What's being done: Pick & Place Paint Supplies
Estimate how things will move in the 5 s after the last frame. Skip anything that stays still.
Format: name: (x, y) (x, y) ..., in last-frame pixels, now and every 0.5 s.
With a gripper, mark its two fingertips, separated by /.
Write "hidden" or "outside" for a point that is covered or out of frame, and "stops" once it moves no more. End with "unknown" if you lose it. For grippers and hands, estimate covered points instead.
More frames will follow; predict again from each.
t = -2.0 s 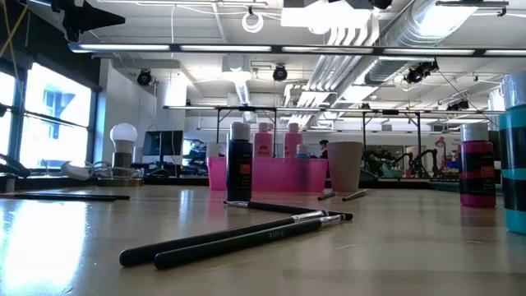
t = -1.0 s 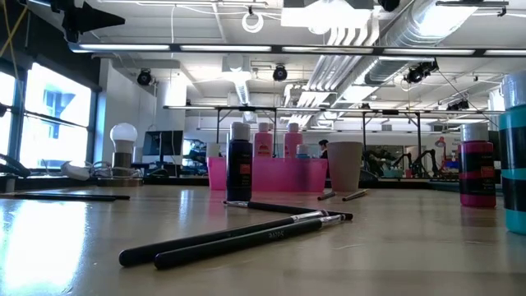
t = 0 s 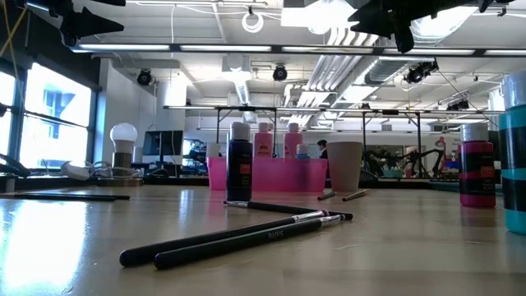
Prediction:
robot's right gripper: (347, 21)/(350, 28) (347, 21)/(350, 27) (347, 22)/(350, 27) outside/(345, 7) (339, 1)/(340, 9) (333, 52)/(334, 52) (344, 123)/(345, 123) (361, 159)/(362, 159) (365, 174)/(365, 174) (361, 174)/(361, 174) (353, 173)/(353, 173)

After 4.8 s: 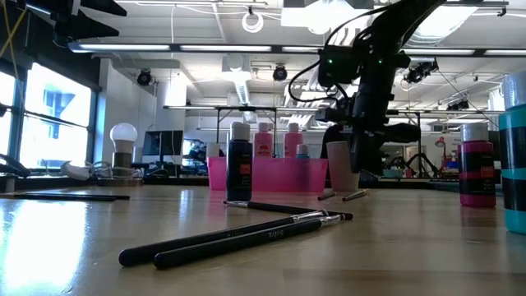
thin orange paintbrush: (355, 195) (355, 195) (355, 195) (355, 195) (356, 195) (360, 195) (364, 196) (359, 185) (348, 152) (338, 108) (347, 85)
robot's right gripper: (355, 173)/(355, 173) (356, 173)/(356, 173) (356, 173)/(364, 174) (353, 176)/(372, 179) (357, 194)/(371, 196) (361, 194)/(367, 195) (365, 201)/(365, 201) (357, 189)/(357, 189) (340, 157)/(341, 157) (335, 96)/(335, 97) (349, 66)/(349, 66)

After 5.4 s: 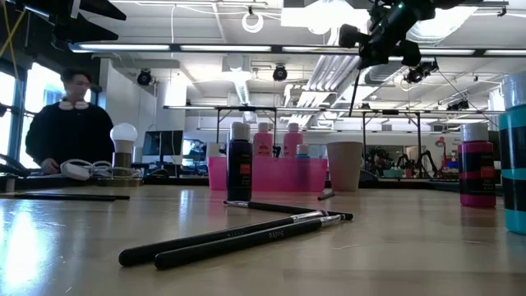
thin orange paintbrush: (355, 90) (350, 110) (345, 126) (344, 132) (345, 132) (346, 134) (344, 143) (334, 150) stops
robot's right gripper: (358, 68)/(358, 68) (350, 90)/(350, 90) (344, 106)/(344, 106) (341, 107)/(342, 107) (343, 105)/(343, 105) (346, 112)/(346, 112) (341, 114)/(344, 114) (339, 87)/(347, 88) (340, 33)/(346, 35) (331, 20)/(337, 23) (329, 15)/(335, 19)

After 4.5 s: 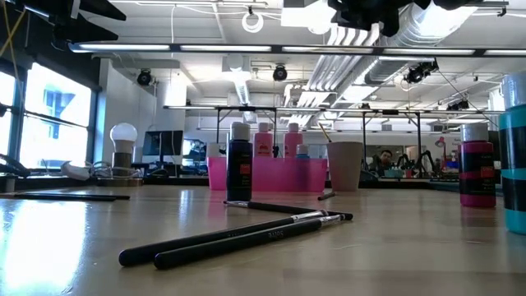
robot's left gripper: (120, 38)/(128, 21) (120, 38)/(128, 21) (120, 38)/(128, 21) (122, 37)/(128, 19) (126, 29)/(126, 5) (126, 28)/(125, 3) (126, 29)/(126, 5) stops
robot's right gripper: (331, 20)/(337, 23) (329, 15)/(335, 19) (329, 16)/(335, 18) (328, 1)/(333, 4) outside outside outside outside (300, 43)/(306, 50) (292, 94)/(299, 100) (315, 118)/(324, 122)

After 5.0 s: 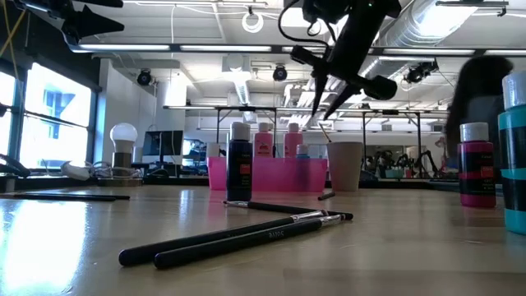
robot's right gripper: (315, 118)/(324, 122) (330, 148)/(340, 150) (330, 174)/(340, 175) (334, 177)/(343, 179) (333, 193)/(343, 195) (331, 193)/(341, 195) (339, 194)/(340, 194) stops

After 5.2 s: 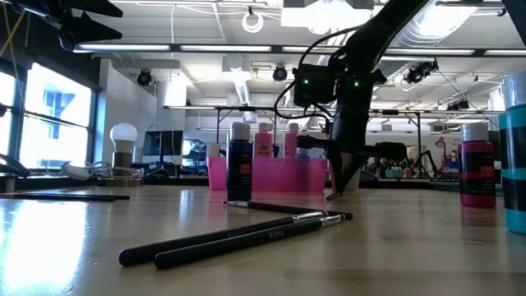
robot's right gripper: (337, 195)/(337, 195) (334, 195)/(334, 195) (333, 194)/(333, 194) (333, 194)/(333, 194) (332, 194)/(333, 194) (323, 192)/(333, 194) (324, 193)/(333, 196) (326, 193)/(334, 195) (326, 193)/(335, 195) (328, 194)/(334, 195) (331, 195)/(331, 195)

